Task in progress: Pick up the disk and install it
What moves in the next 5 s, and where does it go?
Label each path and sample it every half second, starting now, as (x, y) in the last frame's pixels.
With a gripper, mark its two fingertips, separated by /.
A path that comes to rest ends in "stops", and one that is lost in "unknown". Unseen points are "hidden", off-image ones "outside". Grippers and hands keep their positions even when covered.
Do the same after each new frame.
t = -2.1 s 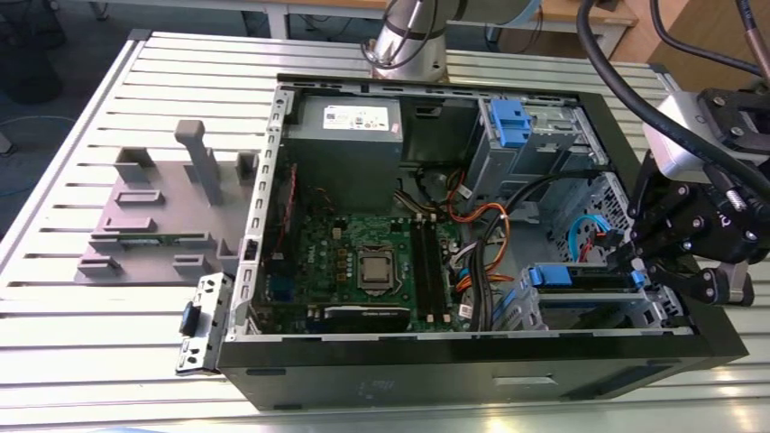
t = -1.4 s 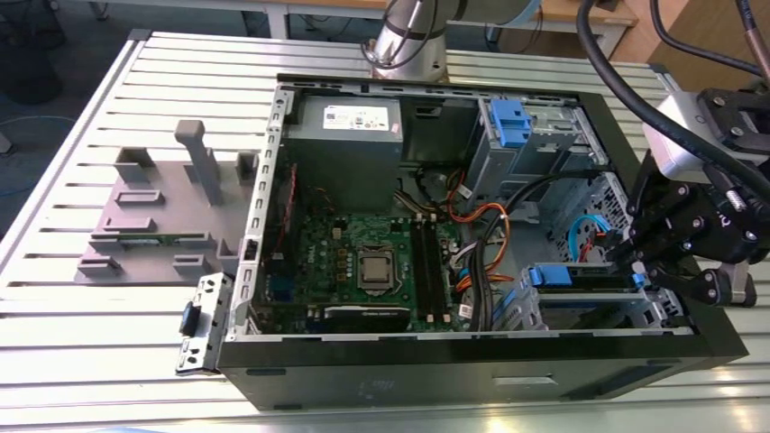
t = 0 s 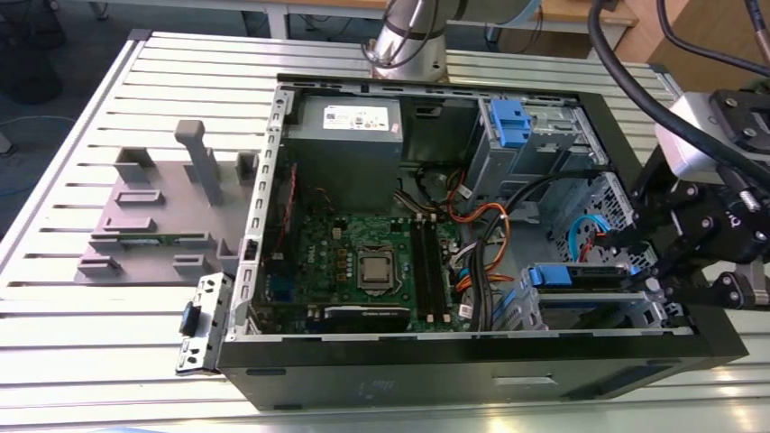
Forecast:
gripper: (620, 245)/(632, 284) (631, 245)/(644, 284) (635, 245)/(648, 284) (637, 245)/(650, 284) stops

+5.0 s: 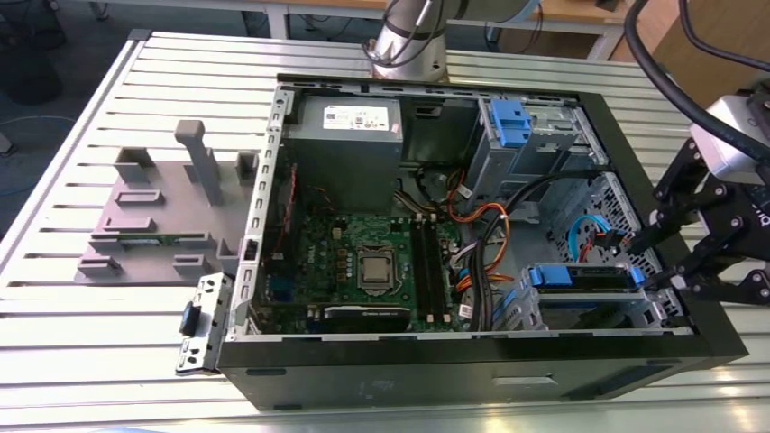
gripper: (642, 243)/(655, 281) (643, 243)/(656, 281) (644, 242)/(657, 280) (645, 241)/(658, 279) (645, 240)/(658, 278) (646, 239)/(659, 277) (647, 238)/(660, 275) (647, 237)/(660, 274) (646, 234)/(658, 271) (643, 229)/(655, 265) (639, 226)/(652, 261)

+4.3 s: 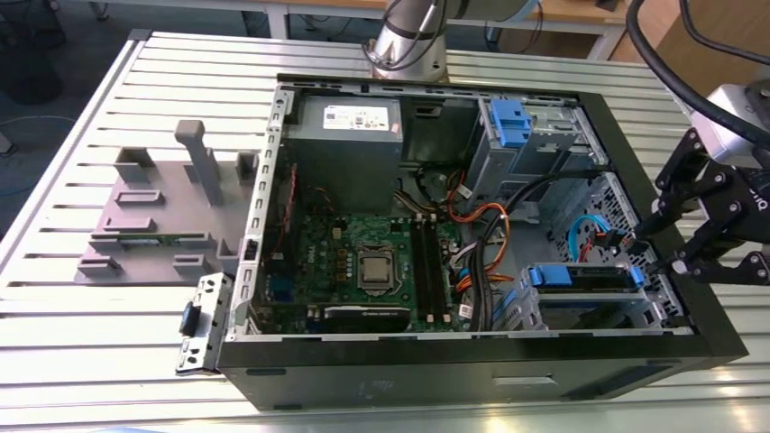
gripper: (644, 231)/(657, 267) (641, 227)/(653, 262) (637, 225)/(649, 260) (633, 227)/(645, 262) (631, 228)/(642, 263) (631, 229)/(642, 263) (631, 232)/(640, 260) (633, 241)/(637, 251) stops

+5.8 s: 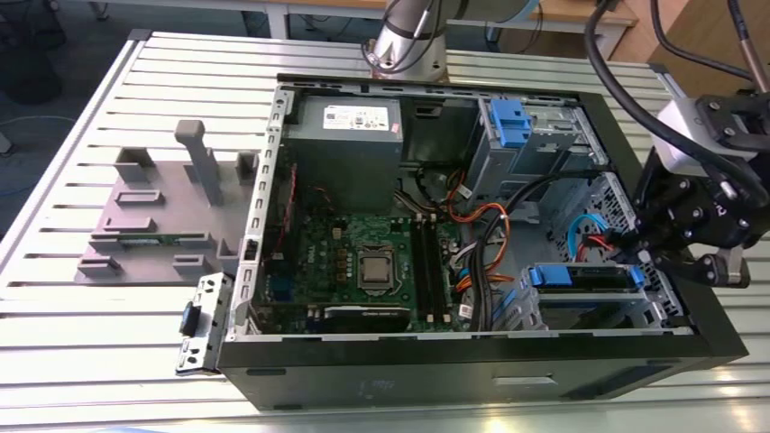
gripper: (623, 249)/(626, 258) (623, 254)/(625, 263) (621, 257)/(623, 265) (619, 258)/(621, 267) (616, 258)/(619, 267) (614, 259)/(616, 267) (613, 260)/(615, 269) stops

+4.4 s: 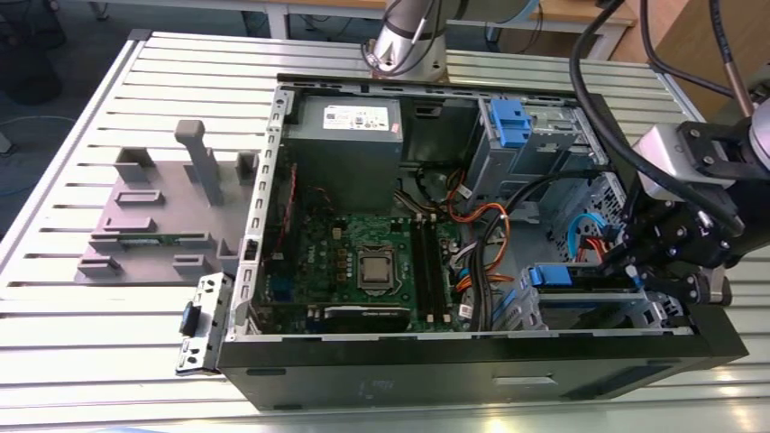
gripper: (612, 262)/(614, 271) (610, 263)/(613, 272) (609, 264)/(612, 273) (609, 264)/(611, 273) (608, 258)/(613, 279) (608, 257)/(614, 278) (616, 250)/(622, 272) (619, 247)/(625, 269) (621, 245)/(628, 267) stops

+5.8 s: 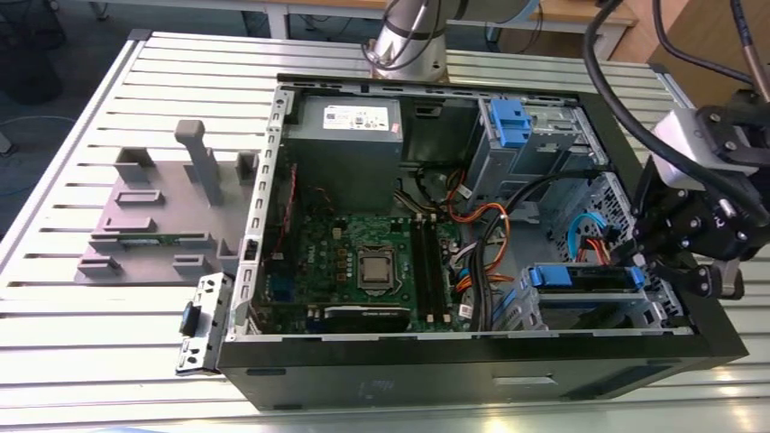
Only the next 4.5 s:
gripper: (620, 259)/(620, 260) (616, 263)/(617, 263) (615, 264)/(615, 264) (615, 264)/(615, 264) (618, 262)/(618, 263) (624, 260)/(624, 261) (633, 257)/(633, 258) (642, 254)/(642, 255) (653, 247)/(654, 248) (656, 245)/(656, 246)

